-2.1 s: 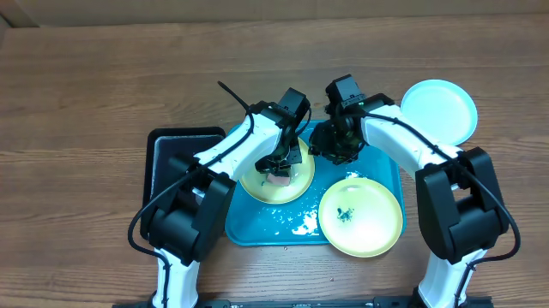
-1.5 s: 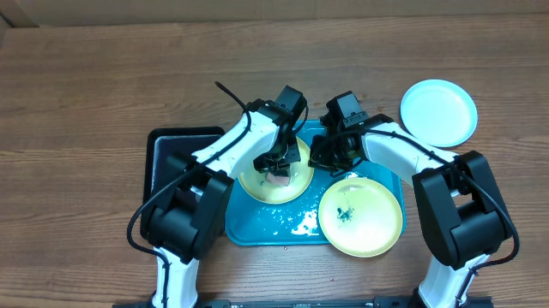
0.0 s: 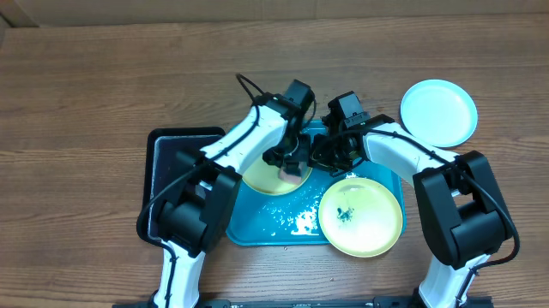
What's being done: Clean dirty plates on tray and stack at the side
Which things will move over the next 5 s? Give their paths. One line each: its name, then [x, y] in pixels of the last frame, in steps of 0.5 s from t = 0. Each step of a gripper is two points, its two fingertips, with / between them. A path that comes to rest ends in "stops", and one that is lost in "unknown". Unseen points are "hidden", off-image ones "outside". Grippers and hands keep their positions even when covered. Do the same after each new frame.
yellow plate: [276, 163] [273, 164] [273, 157] [274, 162] [281, 167] [289, 173] [297, 179] [297, 136] [322, 130] [326, 131] [346, 119]
pink and green sponge: [293, 171] [269, 181] [252, 166] [239, 147] [226, 147] [214, 148] [201, 148] [187, 149] stops
robot's left gripper: [294, 165]/[294, 165] [262, 175]/[262, 175] [246, 156]/[246, 156] [232, 133]/[233, 133] [211, 138]/[211, 138] [197, 135]/[197, 135] [197, 135]/[197, 135] [182, 136]/[182, 136] stops
robot's right gripper: [312, 167]/[313, 167] [309, 168]/[309, 168] [310, 169]/[310, 169] [312, 171]/[312, 171] [331, 155]/[332, 155] [362, 152]/[363, 152] [337, 172]/[337, 172] [341, 137]/[341, 137] [364, 125]/[364, 125] [365, 118]/[366, 118] [383, 97]/[384, 97]

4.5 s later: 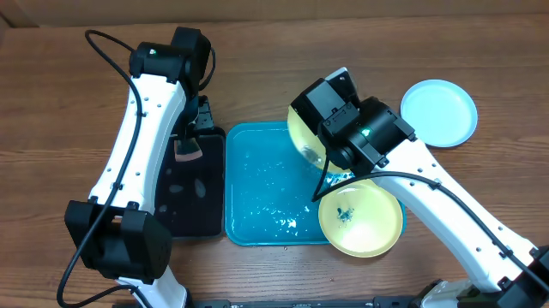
yellow plate: [326, 131] [346, 119] [366, 107] [359, 120] [360, 101] [382, 93] [412, 103] [443, 113] [441, 113] stops
robot's right gripper: [365, 118]/[366, 118] [383, 97]/[384, 97] [391, 81]/[391, 80] [372, 112]/[373, 112] [366, 111]/[366, 111] [459, 121]/[459, 121] [463, 132]/[463, 132] [466, 126]/[484, 154] [443, 95]/[475, 124] [434, 116]/[462, 137] [371, 181]/[405, 196]

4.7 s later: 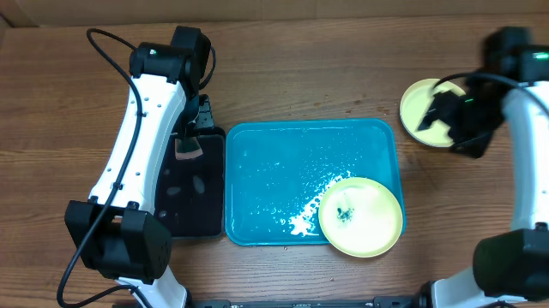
yellow plate: [360, 217] [360, 217] [360, 216] [359, 210] [356, 201] [338, 190] [317, 178] [311, 178] [309, 179] [308, 179] [304, 178]
pink and green sponge: [189, 148] [189, 147] [190, 147] [190, 147] [190, 147] [212, 149] [258, 153] [289, 170] [297, 185] [303, 198] [292, 193]
robot's left gripper: [184, 135]/[184, 135] [184, 135]/[184, 135] [185, 134]/[185, 134] [186, 135]/[187, 135] [186, 135]/[187, 135] [196, 132]/[196, 132] [260, 139]/[260, 139] [294, 161]/[294, 161] [303, 181]/[303, 181] [311, 197]/[312, 197] [262, 172]/[262, 172]
robot's right gripper: [412, 134]/[443, 152] [363, 214]/[398, 228] [372, 237]/[399, 258] [379, 235]/[393, 252] [383, 232]/[385, 233] [369, 199]/[369, 199] [353, 188]/[353, 188] [350, 189]/[350, 189] [350, 192]/[350, 192] stops

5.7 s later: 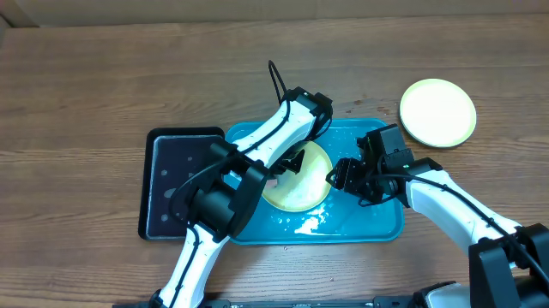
yellow plate: [296, 175] [300, 176] [303, 177] [304, 179] [304, 180] [301, 172] [300, 170] [303, 162] [320, 134] [329, 120] [330, 125]
pink and green sponge: [272, 178] [275, 180] [278, 182] [295, 190] [320, 198] [312, 187] [274, 166] [249, 135] [219, 130] [204, 146] [199, 164]
robot's left gripper: [267, 171]/[267, 171] [276, 175]/[276, 175] [279, 177]/[279, 177] [293, 184]/[293, 184] [323, 189]/[323, 189] [308, 175]/[308, 175] [271, 154]/[272, 154] [260, 120]/[260, 120] [207, 107]/[207, 107] [203, 143]/[204, 143] [196, 148]/[196, 148]
robot's right gripper: [329, 180]/[348, 188] [330, 188]/[338, 193] [337, 193]/[339, 194] [338, 195]/[338, 195] [338, 195]/[338, 195] [334, 193]/[334, 193] [333, 194]/[333, 194] [341, 190]/[341, 190] [362, 132]/[362, 132] [374, 109]/[375, 109] [375, 117]/[376, 117]

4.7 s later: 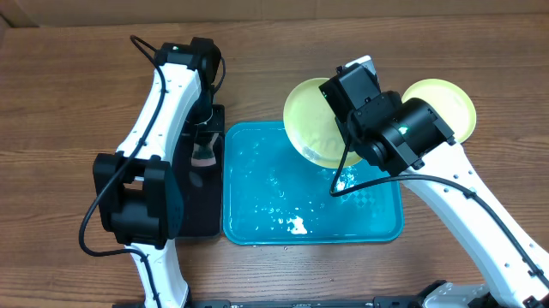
yellow plate: [328, 122] [332, 127] [333, 125] [324, 130] [331, 136] [337, 142] [353, 126] [370, 109] [424, 107] [449, 113] [438, 111]
pink and green sponge: [203, 154] [196, 171] [194, 181] stops
robot's left gripper: [201, 144]/[201, 144] [192, 161]/[192, 161] [185, 172]/[186, 172] stops
robot's right gripper: [371, 113]/[371, 113] [374, 118]/[375, 118] [373, 117]/[374, 117] [359, 121]/[359, 121] [368, 128]/[369, 128] [363, 133]/[363, 133] [355, 138]/[355, 138] [367, 141]/[367, 141] [469, 134]/[470, 134] [470, 136]/[475, 142] [452, 120]/[480, 149]

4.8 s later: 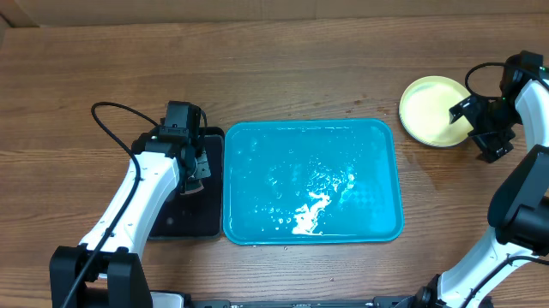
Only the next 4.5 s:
robot's left gripper: [185, 173]/[185, 173] [165, 180]/[202, 170] [138, 139]/[187, 125] [102, 191]/[161, 176] [103, 201]/[162, 186] stops
robot's right gripper: [454, 128]/[481, 159] [429, 86]/[466, 114] [377, 89]/[423, 99] [381, 81]/[433, 84] [381, 81]/[433, 84] [381, 84]/[433, 87] [381, 87]/[433, 90] [403, 88]/[461, 90] [404, 158]/[449, 153] [409, 161]/[446, 159]

